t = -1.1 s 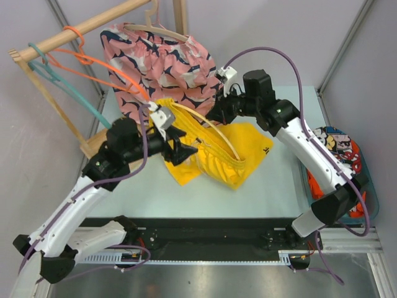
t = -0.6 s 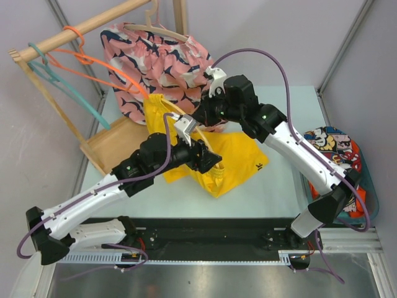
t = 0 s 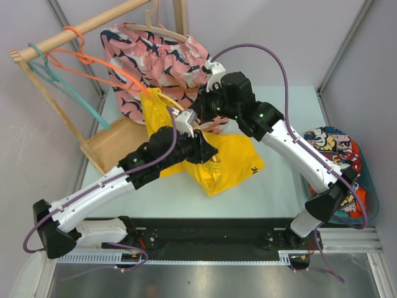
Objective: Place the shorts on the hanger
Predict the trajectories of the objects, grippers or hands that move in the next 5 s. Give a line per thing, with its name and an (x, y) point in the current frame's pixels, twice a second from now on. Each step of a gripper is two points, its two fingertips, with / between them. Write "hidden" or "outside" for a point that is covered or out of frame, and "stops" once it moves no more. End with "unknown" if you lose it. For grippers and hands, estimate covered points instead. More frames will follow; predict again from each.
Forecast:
yellow shorts: (200, 147) (193, 136) (182, 119) (166, 94) (166, 91) (165, 92) (165, 96) stops
pale yellow hanger: (187, 120) (188, 101) (177, 67) (153, 31) (146, 28) (144, 30) (145, 34) stops
robot's left gripper: (211, 149)/(217, 150) (217, 131)/(217, 131) (211, 93)/(211, 93) (187, 38)/(187, 38) (177, 30)/(177, 30) (175, 33)/(175, 33) (172, 44)/(176, 36) (159, 45)/(168, 31) (185, 66)/(207, 71) (186, 117)/(200, 140) (164, 155)/(175, 177)
robot's right gripper: (188, 109)/(188, 109) (179, 93)/(199, 86) (220, 53)/(244, 48) (230, 55)/(254, 49) (227, 58)/(251, 52) (223, 60)/(247, 53) (222, 60)/(245, 54) (224, 63)/(247, 56) (234, 80)/(257, 72) (248, 126)/(270, 115) (258, 144)/(280, 134)

